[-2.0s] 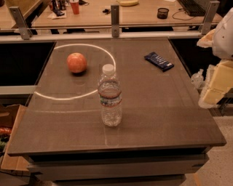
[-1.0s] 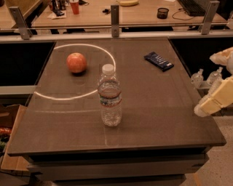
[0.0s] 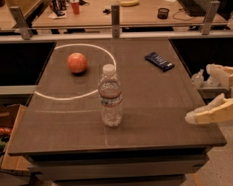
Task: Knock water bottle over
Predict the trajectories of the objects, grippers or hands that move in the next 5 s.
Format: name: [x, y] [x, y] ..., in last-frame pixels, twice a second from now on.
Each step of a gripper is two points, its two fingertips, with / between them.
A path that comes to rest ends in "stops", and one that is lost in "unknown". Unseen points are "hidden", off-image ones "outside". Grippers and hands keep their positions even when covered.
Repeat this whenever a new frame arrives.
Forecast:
clear plastic water bottle: [110, 97] [110, 97] [110, 97] [110, 97] [110, 97] [110, 97] [110, 97] [109, 96] [109, 96] [110, 88] [113, 71]
robot gripper: [187, 118]/[208, 68] [177, 116]/[193, 64] [169, 121]/[185, 68] [145, 136]/[163, 77] [127, 143]/[147, 82] [114, 139]/[135, 83] [102, 136]/[123, 82] [95, 126]/[113, 85] [88, 116]/[103, 87] [91, 106]/[103, 82] [96, 90]/[106, 68]

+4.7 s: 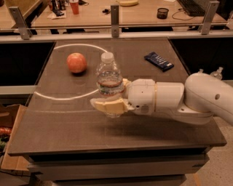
clear plastic water bottle: [110, 86] [114, 64] [116, 49] [116, 49] [116, 51] [114, 54] [102, 62] [92, 72] [103, 77] [110, 81] [116, 88]
robot gripper: [92, 102]/[103, 80] [98, 84]/[107, 62] [104, 75]/[109, 52] [109, 74]/[108, 49] [112, 74]/[107, 49] [114, 76]/[105, 51] [110, 80]/[96, 57] [109, 85]/[90, 65] [119, 87]/[97, 71] [125, 87]/[102, 75] [130, 92]/[107, 82]

